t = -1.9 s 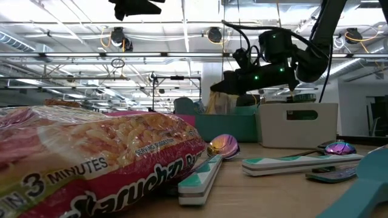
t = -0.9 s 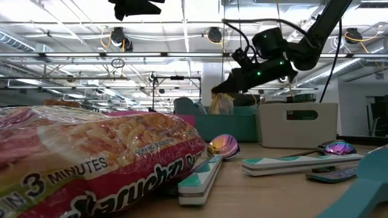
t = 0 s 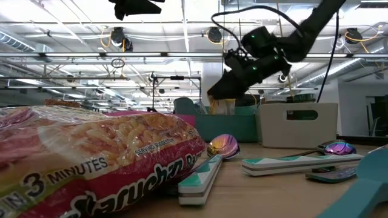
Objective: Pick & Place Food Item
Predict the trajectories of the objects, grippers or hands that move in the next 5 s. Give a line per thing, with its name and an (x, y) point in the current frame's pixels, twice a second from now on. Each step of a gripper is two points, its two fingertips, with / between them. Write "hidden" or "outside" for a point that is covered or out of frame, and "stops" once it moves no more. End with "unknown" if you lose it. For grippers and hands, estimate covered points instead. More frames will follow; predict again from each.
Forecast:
yellow ramen packet: (222, 113) (223, 112) (223, 111) (223, 111) (221, 112) (222, 112) (222, 112) (222, 113) (220, 116) (217, 116) (213, 112)
robot's right gripper: (212, 91)/(215, 95) (211, 84)/(219, 87) (222, 77)/(230, 80) (228, 92)/(236, 94) (225, 98)/(233, 100) (227, 97)/(231, 97) (225, 92)/(225, 92) (223, 88)/(226, 89) (222, 105)/(229, 107) (220, 104)/(221, 104) (209, 92)/(209, 92)

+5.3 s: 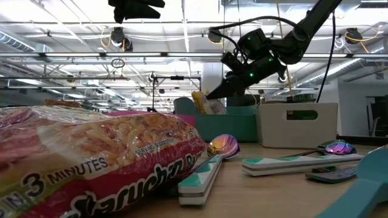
yellow ramen packet: (212, 111) (215, 116) (216, 120) stops
red-orange ramen packet: hidden hidden hidden hidden hidden hidden hidden (93, 76) (111, 53) (141, 15) (138, 104)
pink Maruchan ramen packet: (90, 160) (90, 160) (90, 160) (91, 161) (94, 161) (96, 161) stops
jar with cork lid: (62, 128) (62, 128) (62, 128) (62, 128) (62, 128) (62, 128) (62, 128) (70, 129) (77, 129) stops
robot's left gripper: (161, 16)/(165, 6) (161, 16)/(165, 5) (154, 29)/(154, 17) (58, 75)/(42, 57) (21, 128)/(3, 127) outside outside (70, 63)/(70, 63) outside outside outside
robot's right gripper: (212, 94)/(212, 94) (211, 90)/(212, 90) (220, 51)/(218, 58) (252, 24)/(237, 35) (249, 9)/(235, 22) (255, 1)/(240, 17) (255, 1)/(239, 16) (255, 1)/(239, 16) outside/(238, 14) outside/(238, 14) outside/(237, 13)

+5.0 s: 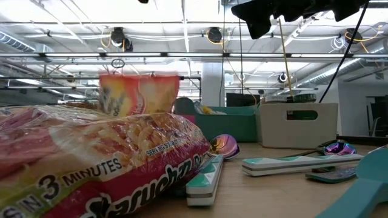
red-orange ramen packet: (138, 104) hidden hidden hidden hidden hidden (151, 37) (145, 1) stops
robot's left gripper: outside outside (168, 85)/(168, 80) (156, 126)/(156, 124) (152, 131)/(152, 130) (156, 104)/(156, 104) outside outside outside outside outside
robot's right gripper: outside/(237, 13) (249, 17)/(237, 30) (245, 22)/(235, 34) (245, 22)/(235, 34) (245, 22)/(235, 34) (246, 20)/(236, 32) (241, 9)/(233, 24) outside/(206, 3) outside/(182, 6) outside outside

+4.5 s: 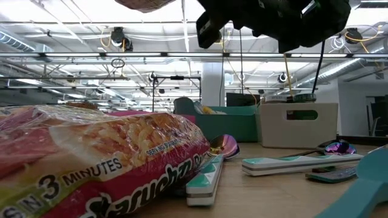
red-orange ramen packet: (145, 1) (143, 1) hidden hidden hidden hidden hidden hidden (196, 0) hidden (241, 15)
robot's right gripper: outside outside outside outside outside/(252, 10) outside/(251, 1) outside outside outside outside outside

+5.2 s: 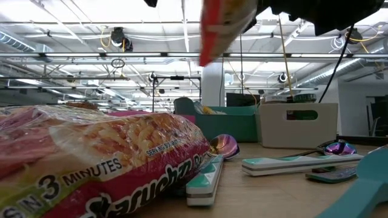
red-orange ramen packet: (227, 15) (218, 48) (219, 73) (225, 93) (232, 112) (240, 113) (247, 114) stops
jar with cork lid: (80, 130) (80, 130) (80, 130) (80, 130) (80, 130) (80, 130) (80, 130) (80, 130) (80, 130) (80, 130) (94, 130)
robot's left gripper: outside (178, 21)/(172, 12) (179, 34)/(178, 33) (177, 44)/(179, 43) (177, 44)/(180, 43) (177, 44)/(180, 42) (179, 43)/(177, 32) (171, 38)/(162, 22) (127, 78)/(106, 62) (98, 113)/(58, 105) (114, 140)/(76, 142)
robot's right gripper: outside (218, 20)/(218, 20) (230, 67)/(230, 67) (242, 87)/(242, 87) (223, 98)/(223, 98) (220, 77)/(224, 80) (233, 31)/(225, 47) (262, 46)/(243, 65) (263, 58)/(247, 74) (260, 53)/(245, 70) (260, 53)/(245, 70)

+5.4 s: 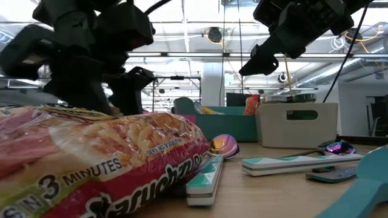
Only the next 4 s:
jar with cork lid: (105, 131) (109, 131) (109, 131) (116, 131) (128, 131) (142, 130) (162, 129) (166, 128) (170, 127)
robot's left gripper: (143, 127)/(117, 130) (127, 93)/(105, 87) (98, 118)/(74, 111) (106, 155)/(77, 160) (126, 148)/(103, 154) (125, 150)/(95, 153) (155, 134)/(127, 135) (175, 145)/(147, 145) (188, 134)/(156, 135)

